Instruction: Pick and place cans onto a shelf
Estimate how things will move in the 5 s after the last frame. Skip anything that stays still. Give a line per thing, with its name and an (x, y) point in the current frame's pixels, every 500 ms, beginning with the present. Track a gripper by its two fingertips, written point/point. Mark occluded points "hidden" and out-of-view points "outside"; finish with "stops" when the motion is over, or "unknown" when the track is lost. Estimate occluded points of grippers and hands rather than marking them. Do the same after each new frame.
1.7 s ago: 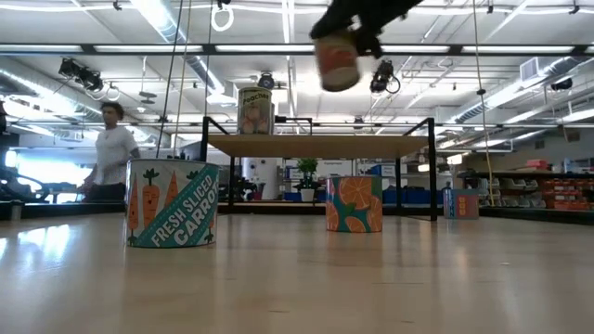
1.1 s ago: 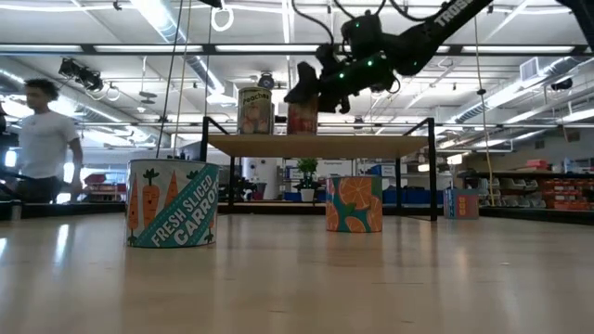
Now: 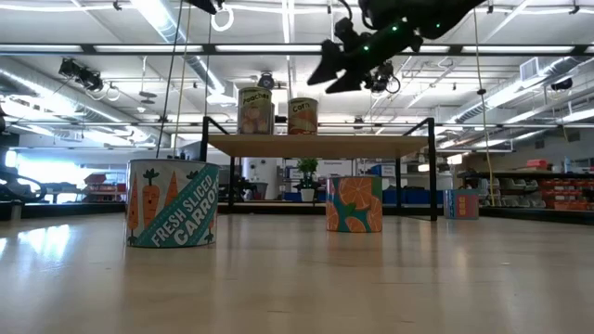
robot's left gripper: (216, 14)/(224, 3) (213, 17)/(221, 7) (213, 17)/(221, 7) (212, 18)/(219, 8) (184, 89)/(192, 85) (177, 103)/(186, 100) (180, 102)/(189, 99) (181, 102)/(189, 99) (180, 101)/(187, 98) (152, 133)/(175, 129) (137, 159)/(167, 157)
robot's right gripper: (308, 83)/(326, 92) (315, 117)/(334, 118) (316, 115)/(336, 115) (317, 115)/(336, 117) (307, 100)/(327, 107) (308, 98)/(329, 103) (299, 108)/(319, 114) (299, 109)/(320, 115) (308, 81)/(329, 89) (350, 32)/(371, 46) (349, 36)/(371, 50)

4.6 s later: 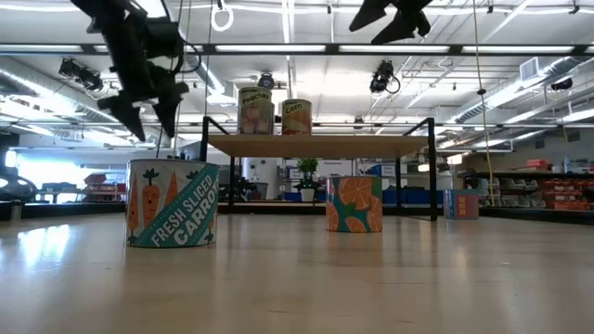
second corn can: hidden hidden hidden (129, 188) (147, 127) (165, 65) (219, 33) (282, 28) (288, 56) (294, 85) (299, 108)
robot's left gripper: (146, 141)/(173, 137) (137, 158)/(168, 157) (133, 166)/(166, 166) (125, 171)/(159, 172) (121, 177)/(148, 179) (149, 88)/(156, 83) (221, 4)/outside (290, 34)/(290, 18) (294, 83)/(293, 78) (302, 97)/(300, 94) (303, 96)/(302, 94)
robot's right gripper: (350, 31)/(372, 45) (349, 36)/(370, 50) (349, 35)/(371, 50) (349, 36)/(371, 51) (349, 35)/(371, 51) (351, 40)/(372, 55) (348, 35)/(368, 53) (354, 35)/(374, 53) stops

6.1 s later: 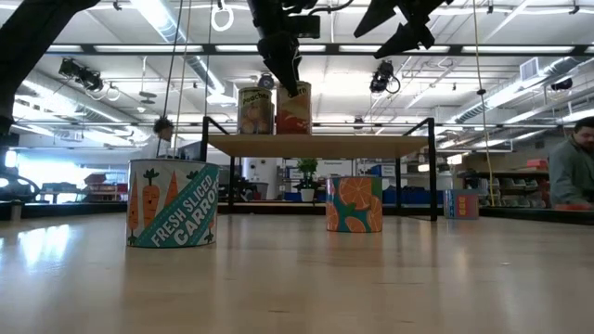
robot's left gripper: (298, 94)/(295, 94) (297, 92)/(295, 96) (300, 89)/(301, 94) (296, 68)/(298, 71) (269, 39)/(268, 19) (295, 78)/(297, 72) (296, 87)/(303, 88) (290, 93)/(298, 93) (280, 48)/(286, 45) (218, 12)/(223, 1) (224, 5)/outside
robot's right gripper: (355, 37)/(375, 58) (355, 37)/(375, 58) (355, 36)/(375, 58) (356, 38)/(375, 58) (352, 38)/(370, 60) (336, 52)/(353, 72) (332, 49)/(351, 70) (332, 49)/(351, 70) (333, 43)/(345, 63) (322, 90)/(323, 99) (280, 48)/(293, 59)

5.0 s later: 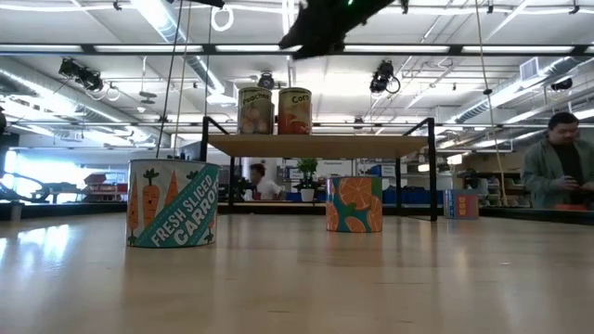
robot's right gripper: (280, 48)/(293, 59) (282, 82)/(294, 91) (283, 84)/(296, 94) (284, 85)/(296, 94) (283, 84)/(296, 94) (282, 83)/(296, 94) (282, 83)/(296, 94) (284, 76)/(298, 88) (353, 36)/(347, 56) (371, 135)/(342, 147) (372, 193)/(337, 195)

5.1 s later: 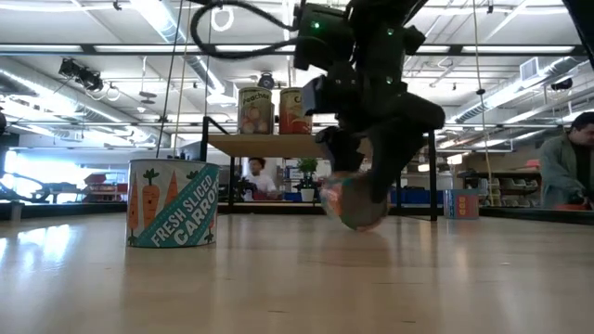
orange-patterned can: (355, 199) (358, 185) (360, 169) (357, 150) (353, 132) (349, 118) (346, 121) (345, 125) (343, 129) stops
robot's right gripper: (375, 199)/(340, 200) (370, 193)/(339, 196) (361, 140)/(341, 137) (351, 101)/(353, 85) (341, 120)/(342, 102) (340, 126)/(340, 103) (325, 92)/(330, 74) (351, 108)/(356, 101) (344, 123)/(351, 112) (355, 126)/(364, 118) (353, 128)/(364, 122)

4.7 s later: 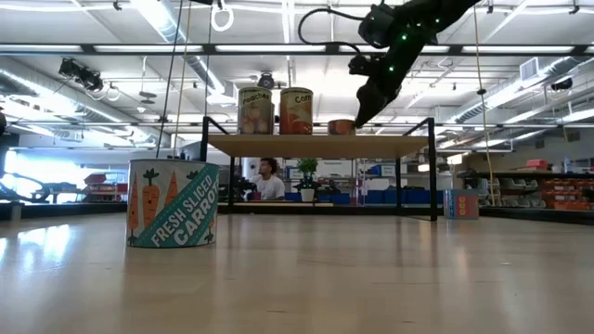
small pink and blue can: (461, 204) (461, 204) (461, 204) (461, 204) (461, 204) (461, 204) (461, 204) (459, 204) (456, 191) (442, 127) (379, 97)
robot's left gripper: (213, 3)/outside (214, 1)/outside outside outside (229, 5)/outside (239, 14)/(254, 2) (231, 22)/(247, 18) (230, 27)/(244, 27) (225, 31)/(239, 31) (232, 30)/(245, 24) (236, 6)/outside
robot's right gripper: (357, 126)/(367, 119) (351, 133)/(362, 127) (352, 100)/(363, 105) (413, 84)/(433, 97) (428, 111)/(455, 134) (442, 155)/(474, 171) (449, 180)/(482, 187) (444, 197)/(473, 202) (450, 206)/(474, 211) (442, 130)/(468, 134) (367, 95)/(390, 103)

